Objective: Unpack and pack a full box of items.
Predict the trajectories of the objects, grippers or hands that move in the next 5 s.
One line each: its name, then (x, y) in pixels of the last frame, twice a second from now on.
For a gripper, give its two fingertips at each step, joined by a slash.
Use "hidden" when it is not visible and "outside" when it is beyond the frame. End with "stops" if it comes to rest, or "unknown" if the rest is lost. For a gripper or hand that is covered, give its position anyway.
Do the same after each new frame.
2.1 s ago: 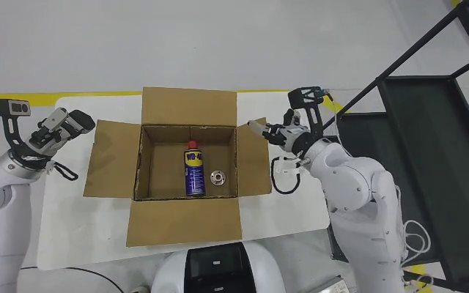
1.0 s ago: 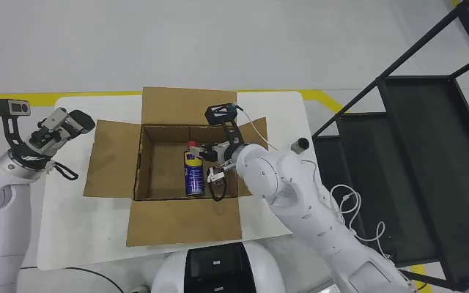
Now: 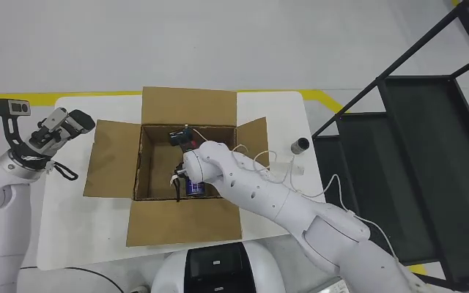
blue WD-40 spray can: (194, 169) (194, 169) (191, 167) (181, 157) (190, 149) (234, 147) (250, 148) (277, 146) (307, 148) (321, 160) (323, 161)
robot's right gripper: (169, 175)/(208, 162) (170, 176)/(208, 165) (176, 172)/(199, 165) (166, 157)/(186, 151) (172, 150)/(194, 141) (221, 146)/(237, 137) (244, 149)/(256, 139) (246, 147)/(258, 137) (317, 146)/(324, 139) (312, 158)/(327, 152) (313, 157)/(328, 152)

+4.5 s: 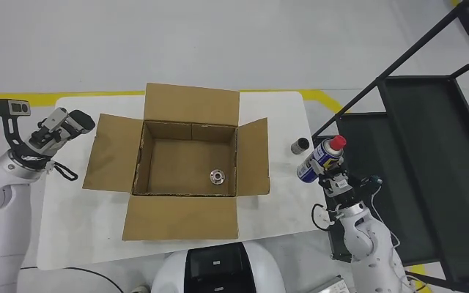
blue WD-40 spray can: (321, 160) (323, 161) (323, 164) (320, 172) (318, 178) stops
robot's right gripper: (312, 158)/(327, 152) (313, 157)/(328, 152) (317, 166)/(333, 165) (312, 173)/(329, 172) (309, 176)/(327, 174) (310, 184)/(345, 179) (306, 181)/(346, 165) (276, 176)/(313, 144) (246, 188)/(275, 146) (246, 185)/(275, 143) (221, 192)/(241, 144)

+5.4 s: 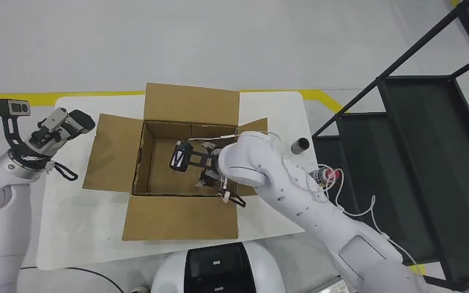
robot's right gripper: (197, 190)/(210, 146) (195, 187)/(210, 146) (195, 187)/(210, 146) (195, 187)/(210, 146) (195, 187)/(210, 146) (204, 189)/(217, 149) (213, 188)/(222, 154) (216, 185)/(223, 158) (217, 186)/(222, 162) (218, 176)/(219, 169) (213, 169)/(214, 164)

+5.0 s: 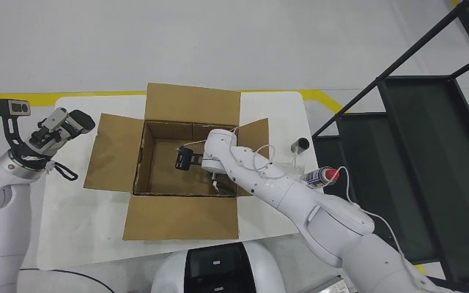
round metal flange: hidden hidden (200, 164) (200, 164) (200, 164) (206, 165) (216, 168) (239, 169) (282, 168) (290, 172) (294, 180)
robot's right gripper: (213, 169)/(214, 164) (202, 164)/(204, 158) (201, 165)/(202, 159) (201, 165)/(202, 159) (201, 165)/(202, 159) (202, 166)/(203, 159) (202, 171)/(204, 164) (242, 178)/(244, 171) (281, 170)/(284, 163) (290, 174)/(293, 168) (292, 178)/(295, 172)

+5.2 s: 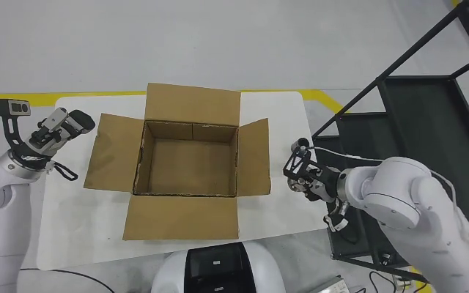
round metal flange: (296, 183) (297, 197) (293, 199) (289, 201) stops
robot's right gripper: (296, 185)/(299, 179) (297, 199)/(300, 194) (292, 201)/(295, 197) (286, 204)/(290, 200) (276, 210)/(289, 198) (272, 223)/(297, 194) (272, 228)/(296, 197) (273, 228)/(296, 197) (275, 222)/(296, 196) (274, 216)/(293, 195) (282, 206)/(287, 201)

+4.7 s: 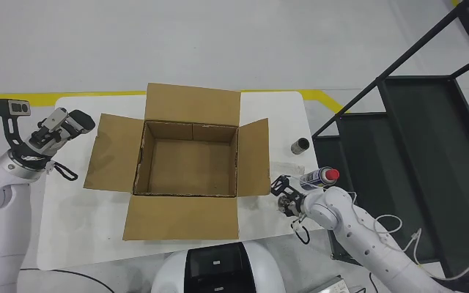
round metal flange: (284, 203) (286, 200) (289, 197) (285, 174) hidden (214, 174) (210, 171) (207, 170) stops
robot's right gripper: (277, 211)/(290, 198) (281, 206)/(286, 201) (282, 206)/(288, 200) (292, 178)/(298, 170) (249, 174)/(253, 163) (214, 179)/(217, 170) (208, 173)/(212, 165) (205, 172)/(208, 164) (201, 177)/(209, 162) (192, 188)/(209, 149) (234, 188)/(257, 138)

